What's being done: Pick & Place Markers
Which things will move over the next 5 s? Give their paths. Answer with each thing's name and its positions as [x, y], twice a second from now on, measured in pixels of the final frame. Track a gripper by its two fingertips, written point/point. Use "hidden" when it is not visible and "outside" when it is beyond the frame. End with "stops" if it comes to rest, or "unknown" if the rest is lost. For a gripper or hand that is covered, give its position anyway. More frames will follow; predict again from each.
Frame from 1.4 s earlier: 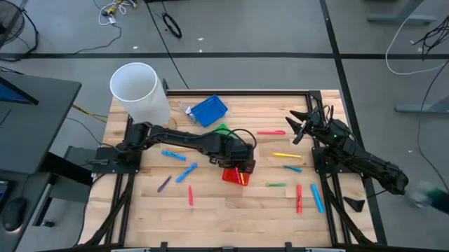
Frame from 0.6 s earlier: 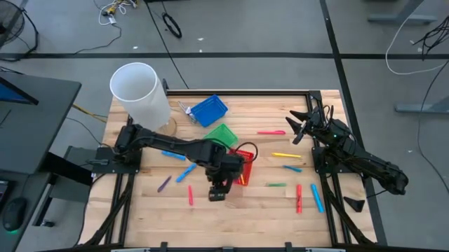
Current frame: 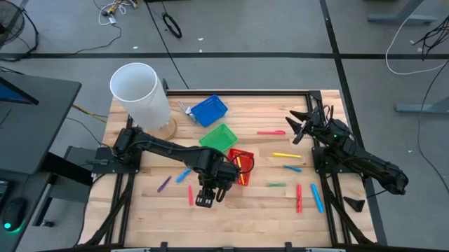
robot's left gripper: [212, 189]/[209, 199] [236, 186]/[233, 198] [248, 174]/[246, 186] [241, 161]/[239, 174] [238, 157]/[236, 170] [237, 152]/[237, 165] stops
robot's right gripper: [286, 117]/[290, 111] [286, 117]/[290, 111] [286, 117]/[290, 111] [286, 117]/[290, 111] [286, 117]/[290, 111] [286, 117]/[290, 111] [286, 117]/[290, 111] [286, 116]/[290, 111] [292, 109]/[296, 106] [287, 111]/[291, 113] [276, 121]/[279, 123]

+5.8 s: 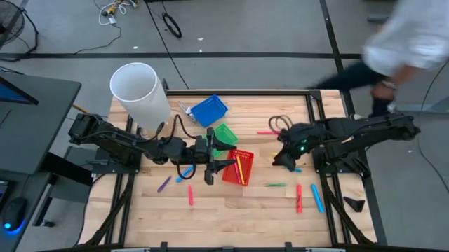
green marker: [276, 185] [276, 185] hidden hidden hidden hidden hidden hidden hidden [253, 160] [243, 148]
robot's right gripper: [272, 165]/[274, 160] [277, 183]/[277, 175] [277, 185]/[277, 177] [275, 188]/[275, 180] [275, 188]/[274, 181] [274, 185]/[274, 185] [281, 182]/[281, 181] [286, 175]/[286, 174] [269, 168]/[269, 167] [252, 162]/[252, 161] [243, 151]/[243, 150]

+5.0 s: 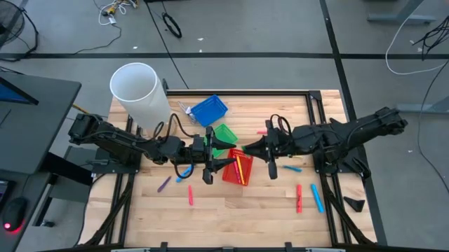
green marker: [243, 148] [235, 153] [235, 153] [236, 153] [236, 154] [235, 152] [230, 146] [230, 136] [233, 122] [233, 117] [233, 117]
robot's left gripper: [236, 146]/[236, 159] [236, 146]/[236, 158] [236, 146]/[236, 157] [236, 151]/[236, 154] [236, 151]/[236, 153] [236, 149]/[236, 151] [235, 141]/[236, 143] [234, 124]/[236, 125] [240, 115]/[241, 116] [242, 118]/[243, 119] [244, 128]/[244, 129]
robot's right gripper: [243, 151]/[243, 150] [234, 155]/[234, 154] [234, 155]/[234, 154] [234, 157]/[234, 155] [235, 157]/[235, 153] [250, 145]/[251, 137] [263, 128]/[265, 120] [263, 128]/[266, 120] [270, 123]/[273, 115] stops

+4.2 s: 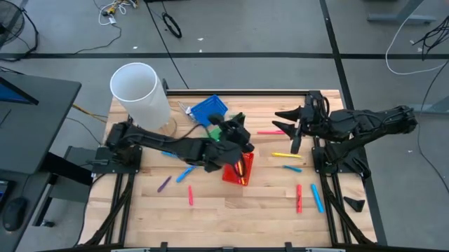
green marker: [234, 117] [233, 117] [232, 117] [229, 110] [226, 102] hidden hidden hidden [208, 109] stops
robot's left gripper: [242, 113]/[243, 114] [243, 123]/[244, 124] [242, 123]/[243, 124] [236, 107]/[237, 108] [232, 95]/[233, 96] [216, 101]/[217, 102] [212, 103]/[215, 106] [217, 102]/[222, 108] [240, 109]/[245, 116] [257, 142]/[257, 151] [252, 160]/[251, 169]
robot's right gripper: [272, 121]/[275, 114] [272, 122]/[274, 115] [272, 122]/[274, 115] [271, 124]/[273, 117] [266, 131]/[268, 123] [265, 133]/[267, 125] [265, 133]/[267, 125] [265, 133]/[267, 125] [265, 133]/[267, 125] [269, 138]/[270, 129] [280, 139]/[280, 131]

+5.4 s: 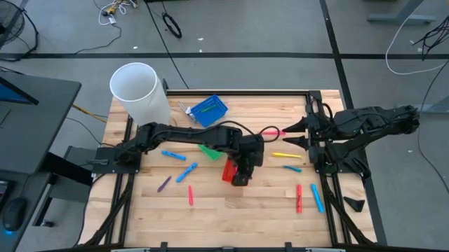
robot's left gripper: [252, 171]/[251, 179] [250, 173]/[248, 179] [244, 170]/[242, 176] [240, 154]/[238, 162] [222, 143]/[223, 151] [217, 151]/[217, 158] stops
robot's right gripper: [282, 140]/[282, 132] [284, 143]/[284, 135] [286, 144]/[286, 136] [286, 144]/[286, 136] [286, 144]/[287, 137] [294, 149]/[296, 143] [295, 160]/[297, 154] [295, 171]/[296, 165] [292, 172]/[294, 166] [293, 171]/[293, 168] [288, 171]/[289, 170]

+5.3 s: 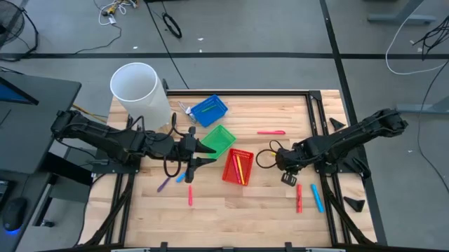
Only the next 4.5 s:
teal marker: hidden hidden [255, 153] [243, 149] [210, 181] [184, 213] [178, 220] [172, 227] [170, 230] [170, 230]
robot's left gripper: [217, 152]/[217, 160] [217, 150]/[217, 158] [218, 147]/[219, 155] [219, 142]/[220, 150] [223, 139]/[224, 147] [224, 142]/[224, 150] [211, 170]/[209, 178] [181, 197]/[178, 208] [154, 218]/[153, 227] [159, 227]/[160, 237]
robot's right gripper: [286, 169]/[286, 169] [274, 159]/[274, 158] [252, 153]/[252, 152] [241, 149]/[241, 148] [235, 150]/[235, 150] [235, 151]/[235, 149] [237, 155]/[237, 148] [239, 159]/[238, 152] [241, 157]/[240, 150] [242, 155]/[242, 148]

